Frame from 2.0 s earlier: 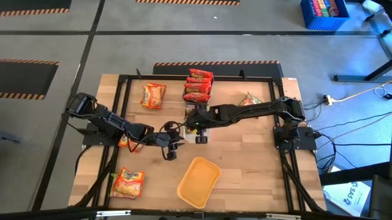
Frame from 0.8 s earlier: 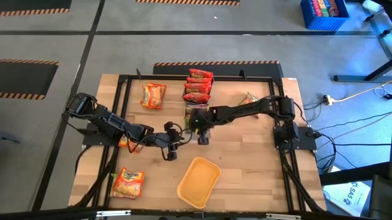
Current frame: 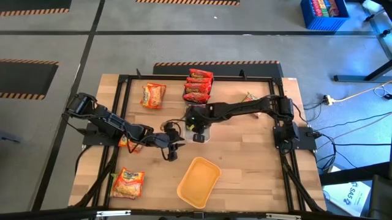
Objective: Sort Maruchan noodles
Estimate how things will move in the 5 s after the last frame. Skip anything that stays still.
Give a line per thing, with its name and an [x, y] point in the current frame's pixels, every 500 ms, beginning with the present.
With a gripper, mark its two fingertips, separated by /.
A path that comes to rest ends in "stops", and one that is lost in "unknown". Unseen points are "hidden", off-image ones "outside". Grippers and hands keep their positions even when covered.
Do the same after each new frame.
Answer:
green and pink noodle packet: [252, 105] [252, 105] [252, 105] [253, 106] [244, 114] [231, 128] [231, 126] [231, 126] [231, 126] [230, 129] [229, 131]
robot's left gripper: [185, 140]/[186, 144] [184, 141]/[185, 145] [184, 141]/[185, 145] [184, 141]/[185, 145] [184, 142]/[185, 146] [184, 148]/[184, 152] [195, 144]/[196, 148] [218, 134]/[219, 138] [229, 133]/[229, 137] stops
robot's right gripper: [192, 130]/[192, 128] [214, 138]/[214, 130] [244, 105]/[250, 101] [248, 100]/[255, 98] [239, 116]/[245, 113] [228, 132]/[232, 127] [237, 123]/[240, 118] [235, 112]/[238, 107] [232, 118]/[237, 109] [232, 125]/[235, 118] [232, 132]/[233, 125]

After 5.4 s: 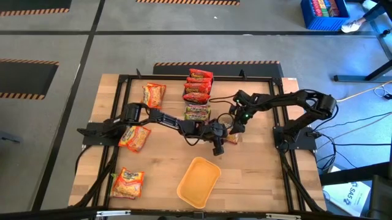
robot's left gripper: [226, 137]/[227, 141] [226, 139]/[226, 142] [226, 139]/[227, 143] [226, 140]/[227, 143] [226, 140]/[227, 144] [226, 140]/[227, 144] [227, 140]/[227, 143] [219, 131]/[220, 135] [192, 129]/[193, 134] [181, 130]/[181, 135] [180, 129]/[181, 133]
robot's right gripper: [229, 134]/[231, 126] [229, 140]/[229, 132] [228, 132]/[231, 122] [227, 136]/[227, 128] [228, 140]/[227, 134] [227, 138]/[226, 133] [226, 136]/[226, 134] [226, 137]/[226, 135] [227, 135]/[227, 133] [228, 134]/[228, 133] [229, 130]/[229, 130]

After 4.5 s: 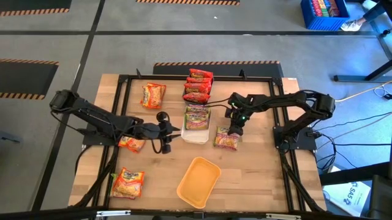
green and pink noodle packet: [227, 138] [227, 135] [220, 128] [201, 117] [196, 122] [196, 128] stops
robot's left gripper: [181, 130]/[181, 135] [180, 129]/[181, 133] [175, 131]/[176, 135] [175, 135]/[175, 139] [175, 134]/[175, 138] [175, 132]/[176, 136] [175, 132]/[176, 136] [176, 130]/[177, 135] [180, 131]/[181, 139] [155, 155]/[156, 163] [120, 178]/[125, 185]
robot's right gripper: [228, 134]/[228, 133] [229, 130]/[229, 130] [224, 126]/[224, 125] [202, 114]/[202, 113] [197, 122]/[197, 120] [199, 124]/[199, 123] [199, 125]/[200, 121] [200, 128]/[201, 118] [201, 153]/[199, 142] [199, 179]/[195, 167] [203, 193]/[198, 181]

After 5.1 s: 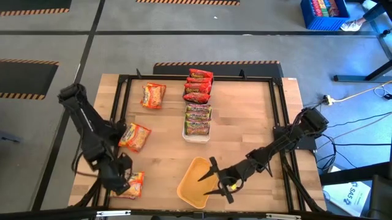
orange noodle packet: [129, 182] [129, 182] [132, 182] [132, 182] [135, 181] [151, 176] [155, 173] stops
robot's left gripper: [117, 181]/[122, 187] [112, 193]/[116, 201] [133, 194]/[136, 202] [147, 187]/[149, 195] [117, 198]/[121, 205] [144, 174]/[148, 181] [144, 170]/[146, 178] [136, 161]/[137, 169] [130, 177]/[130, 184] [137, 172]/[137, 179] [132, 169]/[132, 176]
robot's right gripper: [203, 194]/[198, 182] [200, 188]/[197, 176] [197, 183]/[194, 171] [195, 186]/[193, 174] [197, 186]/[194, 175] [196, 188]/[194, 176] [196, 188]/[194, 176] [196, 186]/[193, 175] [193, 181]/[191, 169] [191, 175]/[190, 164] [190, 171]/[190, 161]

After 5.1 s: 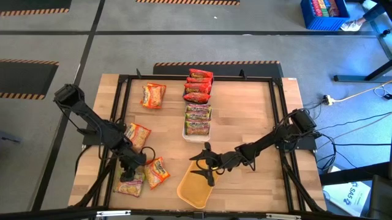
green and pink noodle packet: [129, 184] [129, 185] [130, 186] [144, 180] [156, 173] [165, 166] [168, 162] [171, 156] [185, 143] [197, 129] [194, 124]
robot's left gripper: [132, 173]/[132, 180] [133, 175]/[133, 181] [135, 179]/[135, 179] [141, 179]/[141, 179] [153, 171]/[153, 172] [162, 163]/[162, 163] [167, 160]/[167, 160] [169, 157]/[169, 162] [163, 147]/[163, 153] [170, 141]/[171, 147] [174, 135]/[176, 140]
robot's right gripper: [190, 171]/[190, 160] [190, 169]/[190, 158] [190, 169]/[190, 159] [188, 172]/[188, 161] [180, 168]/[181, 156] [173, 170]/[174, 156] [170, 167]/[171, 157] [172, 164]/[172, 158] [189, 147]/[190, 141] [199, 132]/[200, 126] [195, 131]/[195, 126]

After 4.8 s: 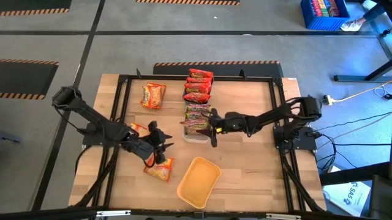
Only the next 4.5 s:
green and pink noodle packet: [195, 124] [193, 125] [195, 132] stops
robot's left gripper: [173, 138]/[174, 143] [175, 134]/[176, 140] [175, 136]/[176, 142] [176, 138]/[177, 144] [166, 162]/[166, 166] [155, 172]/[157, 175] [158, 166]/[159, 171] stops
robot's right gripper: [196, 131]/[197, 125] [194, 130]/[195, 124] [193, 131]/[195, 122] [204, 149]/[203, 140] [203, 157]/[202, 147] [195, 166]/[195, 156] [175, 165]/[177, 154] [166, 163]/[170, 155] [166, 162]/[171, 155] [166, 163]/[169, 158]

